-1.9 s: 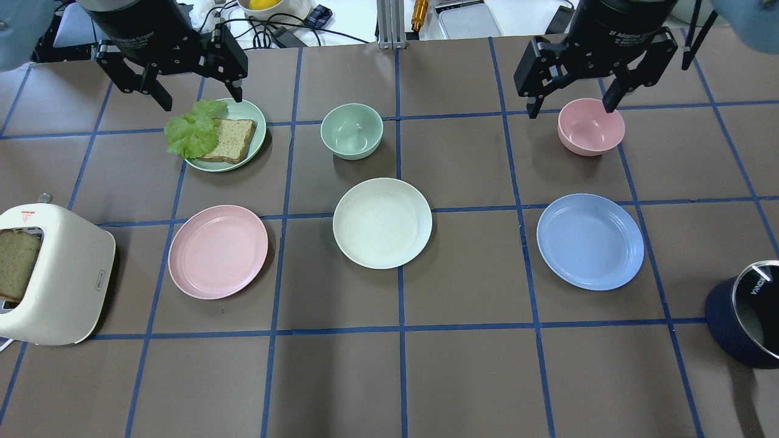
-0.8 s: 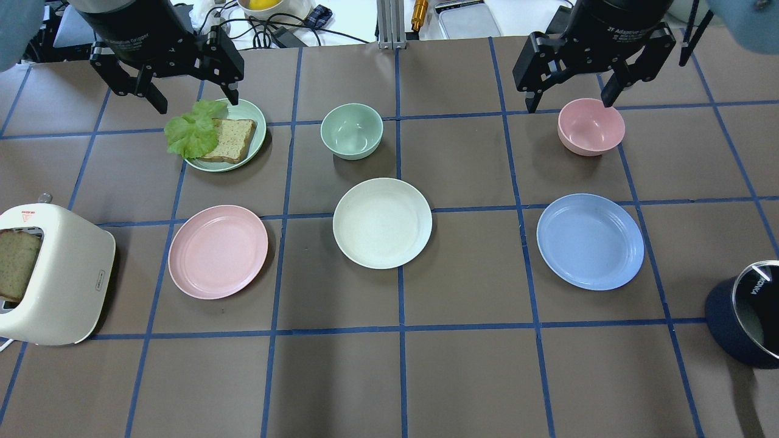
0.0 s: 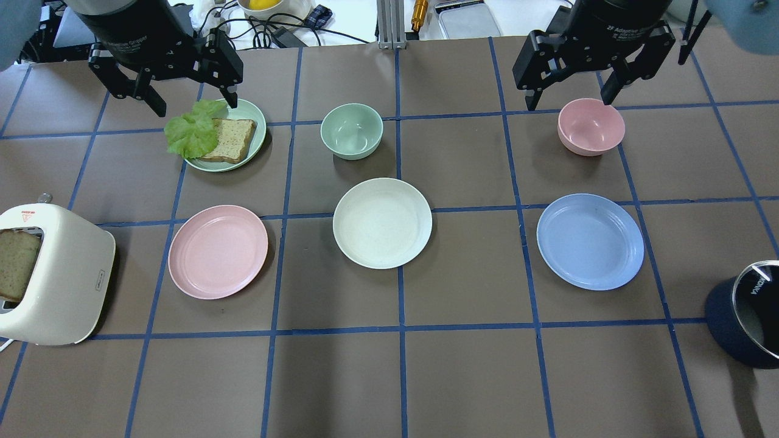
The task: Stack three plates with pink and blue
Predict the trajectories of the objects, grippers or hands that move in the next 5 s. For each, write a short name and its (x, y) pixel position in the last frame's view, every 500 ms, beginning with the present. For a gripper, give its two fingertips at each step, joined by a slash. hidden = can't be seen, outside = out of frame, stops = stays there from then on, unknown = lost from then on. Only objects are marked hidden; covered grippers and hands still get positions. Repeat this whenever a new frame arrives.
pink plate: (218, 252) (218, 252) (218, 252) (218, 252) (218, 252) (218, 252) (218, 252) (218, 258) (222, 257) (256, 231) (318, 203)
robot's left gripper: (165, 113)/(232, 104) (165, 114)/(231, 106) (167, 115)/(233, 107) (182, 126)/(244, 118) (218, 187)/(270, 177) (242, 235)/(286, 225) (249, 253)/(289, 244) (266, 252)/(274, 250) (266, 245)/(268, 245) (300, 220)/(302, 220) (364, 200)/(366, 201)
robot's right gripper: (532, 106)/(600, 101) (533, 107)/(601, 103) (534, 106)/(599, 101) (535, 108)/(599, 102) (548, 106)/(611, 99) (588, 109)/(646, 102) (633, 119)/(688, 111) (651, 153)/(700, 146) (652, 188)/(694, 182) (650, 206)/(688, 201) (643, 214)/(674, 211)

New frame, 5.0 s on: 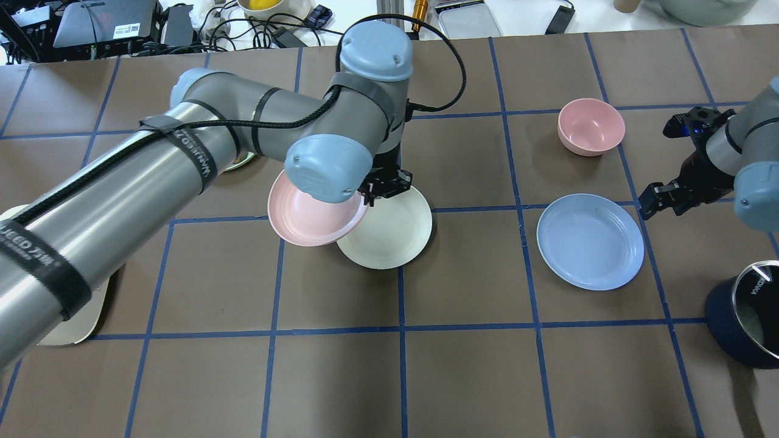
pink plate: (318, 203) (339, 208) (361, 214) (378, 218) stops
blue plate: (590, 241) (590, 241) (590, 241) (590, 241) (590, 241) (590, 241) (589, 240) (586, 237) (583, 233) (580, 218) (573, 201)
robot's left gripper: (364, 200)/(366, 201) (412, 209)/(414, 209) (419, 219)/(421, 219) (423, 221)/(426, 222) (412, 194)/(442, 201) (353, 148)/(404, 153) (259, 100)/(318, 93) (216, 133)/(277, 129) (171, 152)/(233, 146) (161, 149)/(224, 143) (162, 149)/(226, 142)
robot's right gripper: (643, 214)/(674, 211) (633, 217)/(658, 215) (631, 212)/(655, 212) (629, 209)/(654, 210) (625, 216)/(650, 218) (624, 220)/(647, 221) (622, 227)/(641, 227) (624, 230)/(634, 230) (629, 227)/(631, 227) (626, 215)/(628, 215) (622, 198)/(624, 199)

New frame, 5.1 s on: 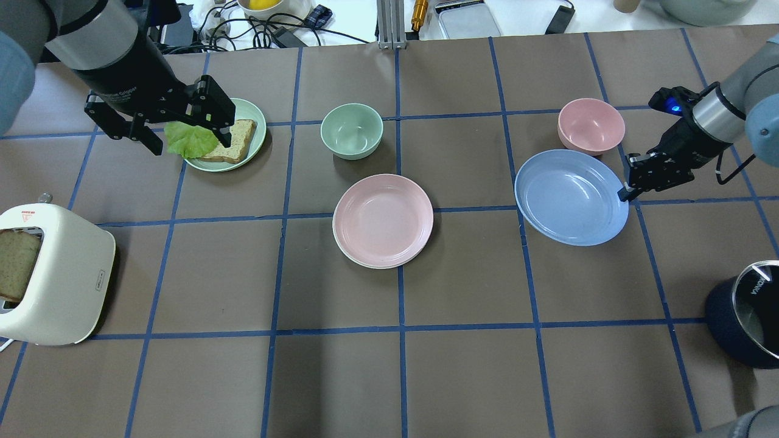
blue plate: (571, 197) (512, 175) (472, 169) (415, 175) (391, 185) (387, 198) (386, 201) (383, 204) (381, 208) (382, 211) (383, 215)
robot's right gripper: (614, 194)/(616, 194) (563, 176)/(565, 176) (507, 171)/(509, 171) (468, 178)/(470, 178) (440, 189)/(442, 189) (437, 202)/(439, 203) (436, 206)/(437, 206) (430, 207)/(432, 208) (432, 209)/(434, 209) (433, 208)/(438, 209) (418, 199)/(452, 206)

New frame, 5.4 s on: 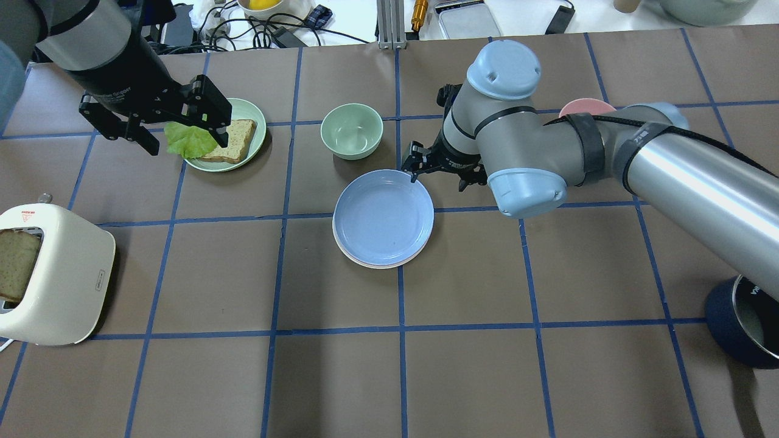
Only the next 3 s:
robot's right gripper: (418, 174)/(461, 182) (447, 147)/(493, 148) (479, 131)/(529, 126) (513, 123)/(570, 117) (522, 128)/(585, 121) (520, 138)/(585, 131) (520, 140)/(584, 133)

